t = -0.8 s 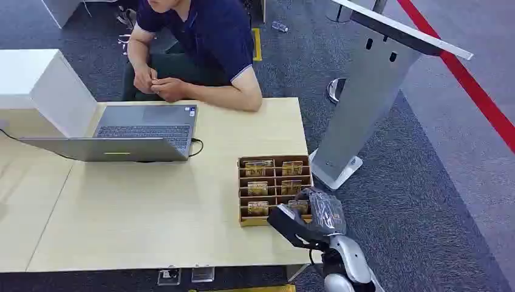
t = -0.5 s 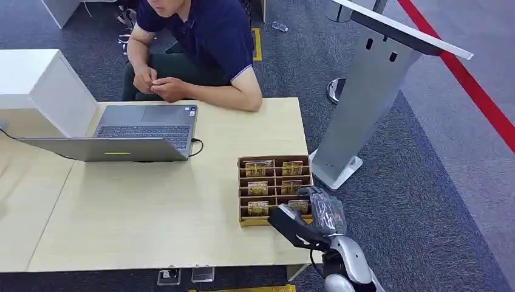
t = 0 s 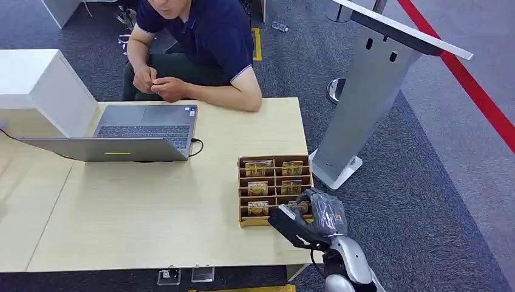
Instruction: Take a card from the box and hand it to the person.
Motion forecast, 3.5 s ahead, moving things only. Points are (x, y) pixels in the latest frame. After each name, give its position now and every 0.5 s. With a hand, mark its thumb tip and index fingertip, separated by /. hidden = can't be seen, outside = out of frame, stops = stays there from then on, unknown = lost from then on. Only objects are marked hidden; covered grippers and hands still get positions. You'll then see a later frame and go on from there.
gold card: (298, 207) (298, 207) (298, 207) (298, 208) (298, 210) (292, 199) (274, 168) (257, 136)
robot hand: (295, 211)/(297, 202) (295, 212)/(297, 201) (295, 212)/(296, 201) (295, 214)/(295, 201) (294, 214)/(295, 204) (286, 201)/(288, 193) (269, 169)/(271, 162) (252, 136)/(254, 130)
human hand on the left: (154, 78)/(152, 85) (154, 78)/(152, 85) (85, 44)/(81, 51) (33, 54)/(27, 56) (60, 36)/(50, 40) (98, 26)/(88, 32) (131, 43)/(124, 50) (164, 59)/(160, 69)
human hand on the right: (153, 81)/(151, 87) (153, 81)/(151, 87) (152, 82)/(151, 88) (154, 79)/(153, 85) (170, 73)/(169, 79) (189, 75)/(192, 81) (207, 89)/(218, 93) (226, 103)/(243, 105)

